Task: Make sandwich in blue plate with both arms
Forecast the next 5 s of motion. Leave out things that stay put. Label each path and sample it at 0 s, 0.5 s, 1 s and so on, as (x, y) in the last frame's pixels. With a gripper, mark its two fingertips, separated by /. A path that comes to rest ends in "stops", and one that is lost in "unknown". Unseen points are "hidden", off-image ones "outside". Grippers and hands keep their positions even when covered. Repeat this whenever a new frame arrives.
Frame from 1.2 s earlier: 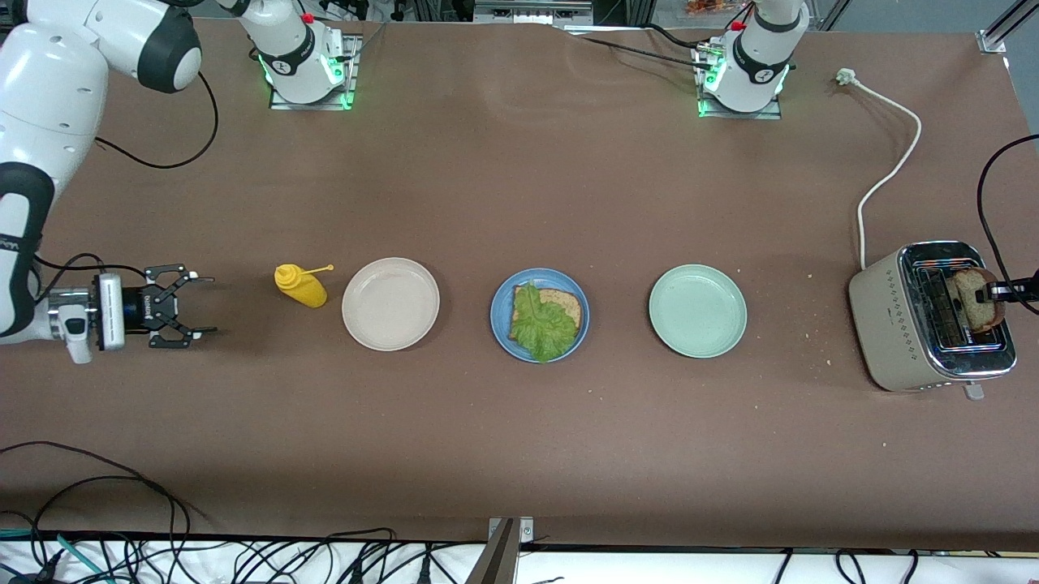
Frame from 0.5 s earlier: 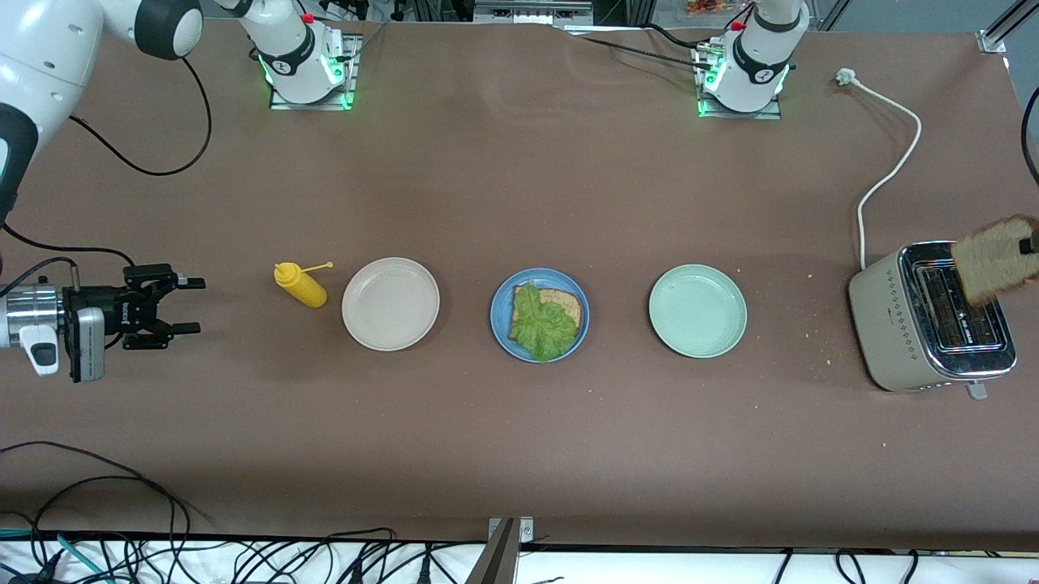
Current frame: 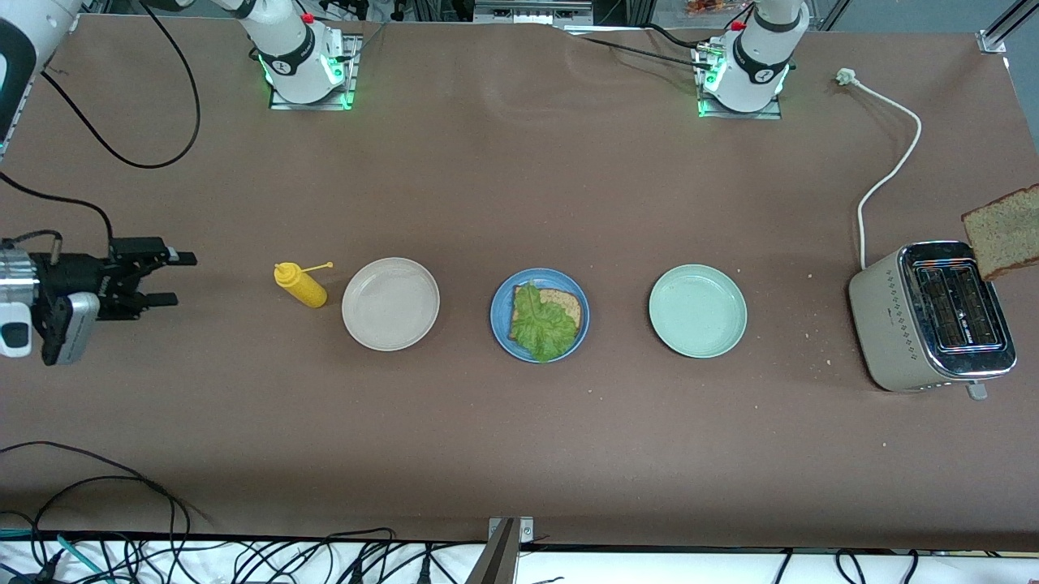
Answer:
toasted bread slice: (1007, 230) (964, 244) (882, 264) (750, 278) (622, 290) (549, 307) (533, 314) (537, 316) stops
robot's left gripper: outside (1010, 229)/(1015, 230) (901, 254)/(905, 254) (772, 269)/(776, 270) (640, 284)/(643, 285) (558, 300)/(561, 300) (544, 307)/(547, 307) (550, 314)/(564, 316) (573, 319)/(602, 320) (634, 322)/(667, 328) (751, 289)/(797, 305)
robot's right gripper: (178, 297)/(196, 260) (133, 246)/(165, 212) (136, 238)/(184, 216) (150, 211)/(205, 204) (89, 187)/(147, 187) (91, 187)/(151, 186) (91, 192)/(153, 191) (100, 198)/(164, 195) stops

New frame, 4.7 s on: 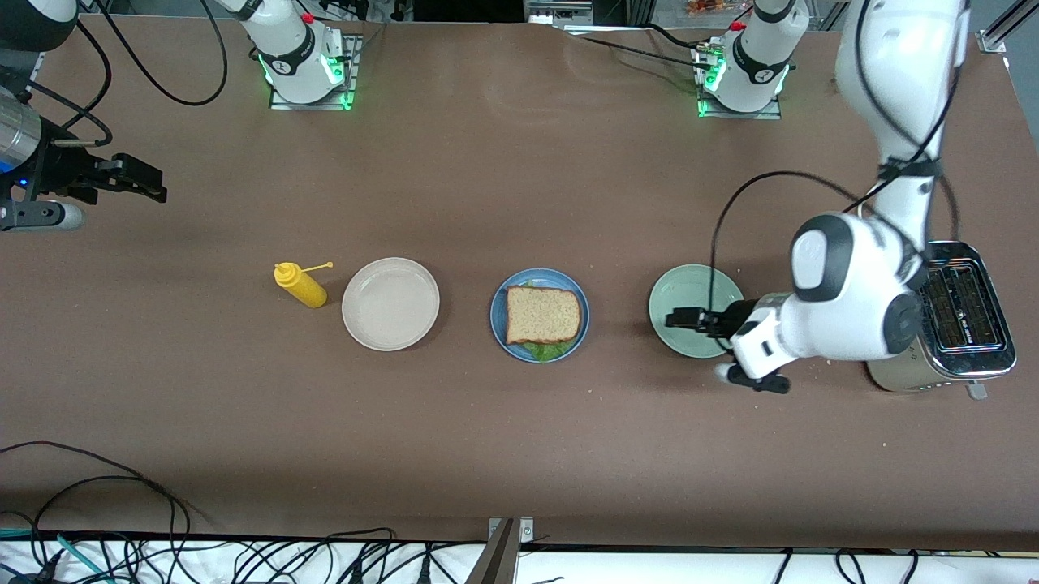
robot's left gripper: (668, 319)/(706, 330) (797, 260)/(846, 275) (869, 176)/(938, 191) (896, 139)/(972, 147) (885, 138)/(960, 142) (894, 139)/(968, 141) stops
robot's right gripper: (97, 198)/(161, 197) (98, 199)/(161, 197) (104, 201)/(166, 198) (119, 214)/(181, 210) (125, 226)/(186, 222) (126, 227)/(188, 222) (129, 227)/(191, 222) (95, 219)/(157, 218) (64, 189)/(127, 191) (51, 173)/(115, 177) (55, 171)/(118, 174)

